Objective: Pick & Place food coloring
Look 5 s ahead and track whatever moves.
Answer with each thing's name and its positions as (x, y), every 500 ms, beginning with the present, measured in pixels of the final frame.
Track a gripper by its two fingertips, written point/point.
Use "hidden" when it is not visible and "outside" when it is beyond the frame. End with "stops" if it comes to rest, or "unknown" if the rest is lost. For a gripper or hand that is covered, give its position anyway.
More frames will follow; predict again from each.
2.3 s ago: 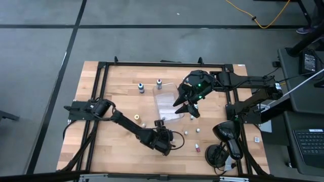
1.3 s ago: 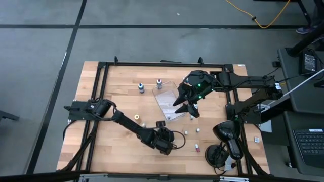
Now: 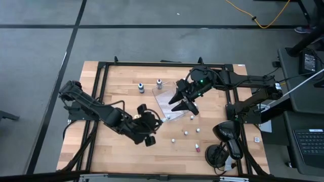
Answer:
small white-capped food coloring bottle: (163, 121) (166, 115) (169, 110) (169, 108) (170, 108) (170, 108) (171, 106) (170, 103) hidden hidden hidden
robot's left gripper: (160, 121)/(161, 123) (166, 114)/(167, 116) (168, 110)/(169, 112) (168, 108)/(169, 110) (168, 108)/(169, 110) (166, 108)/(167, 113) (147, 97)/(152, 106) (136, 92)/(140, 100) (133, 98)/(136, 107) (133, 99)/(136, 108) (132, 100)/(135, 109)
robot's right gripper: (172, 110)/(169, 104) (171, 110)/(168, 103) (172, 111)/(169, 104) (172, 110)/(170, 106) (171, 109)/(170, 107) (171, 109)/(171, 107) (173, 108)/(173, 106) (172, 104)/(172, 102) (172, 99)/(172, 98) (173, 104)/(173, 102) (173, 110)/(173, 108)

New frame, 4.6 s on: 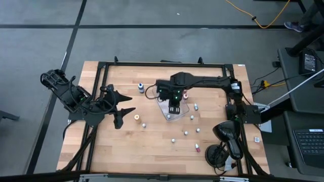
robot's left gripper: (133, 99)/(136, 108) (132, 101)/(135, 110) (131, 100)/(134, 109) (131, 99)/(134, 108) (131, 99)/(134, 108) (131, 99)/(134, 108) (131, 99)/(133, 108) (131, 99)/(133, 107) (131, 99)/(133, 107) (128, 92)/(132, 101) (124, 87)/(130, 98)
robot's right gripper: (173, 106)/(173, 104) (173, 110)/(173, 108) (175, 109)/(175, 108) (173, 110)/(173, 108) (172, 113)/(172, 111) (174, 115)/(174, 113) (174, 118)/(174, 116) (174, 118)/(174, 115) (173, 115)/(173, 113) (167, 107)/(167, 104) (173, 83)/(174, 80)

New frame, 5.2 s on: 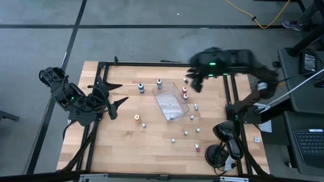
robot's left gripper: (123, 85)/(128, 97) (121, 83)/(127, 94) (120, 82)/(127, 93) (120, 82)/(127, 93) (122, 86)/(129, 96) (122, 86)/(129, 94) (122, 86)/(129, 94) (123, 89)/(131, 98) (118, 92)/(125, 101) (122, 85)/(129, 93) (149, 101)/(149, 112)
robot's right gripper: (187, 76)/(189, 72) (214, 74)/(217, 70) (208, 88)/(210, 85) (209, 90)/(211, 87) (209, 91)/(211, 89) (207, 90)/(209, 88) (209, 87)/(211, 84) stops

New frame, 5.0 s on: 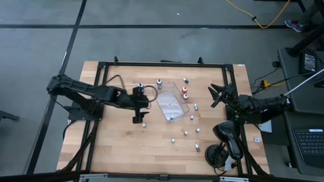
robot's left gripper: (149, 101)/(149, 112) (150, 113)/(148, 123) (148, 121)/(145, 130) (147, 121)/(143, 129) (146, 122)/(143, 128) (145, 124)/(144, 126) (143, 123)/(142, 124) (150, 116)/(149, 118) (160, 102)/(160, 104) (168, 104)/(168, 106) (170, 109)/(170, 111)

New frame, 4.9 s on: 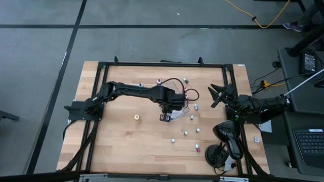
robot's left gripper: (170, 107)/(170, 109) (170, 113)/(170, 114) (169, 113)/(169, 115) (167, 113)/(167, 115) (166, 114)/(166, 116) (167, 108)/(167, 113) (149, 100)/(151, 110) (139, 107)/(143, 117) (136, 113)/(140, 122) (137, 115)/(139, 121) (137, 116)/(138, 119)

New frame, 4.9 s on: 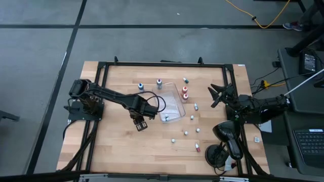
robot's left gripper: (137, 117)/(138, 120) (139, 106)/(141, 110) (146, 90)/(148, 94) (162, 87)/(162, 91) (167, 89)/(167, 92) (169, 89)/(169, 93) (169, 89)/(168, 94) (169, 85)/(169, 89) (167, 82)/(168, 88) (154, 73)/(158, 81) (141, 79)/(146, 87)

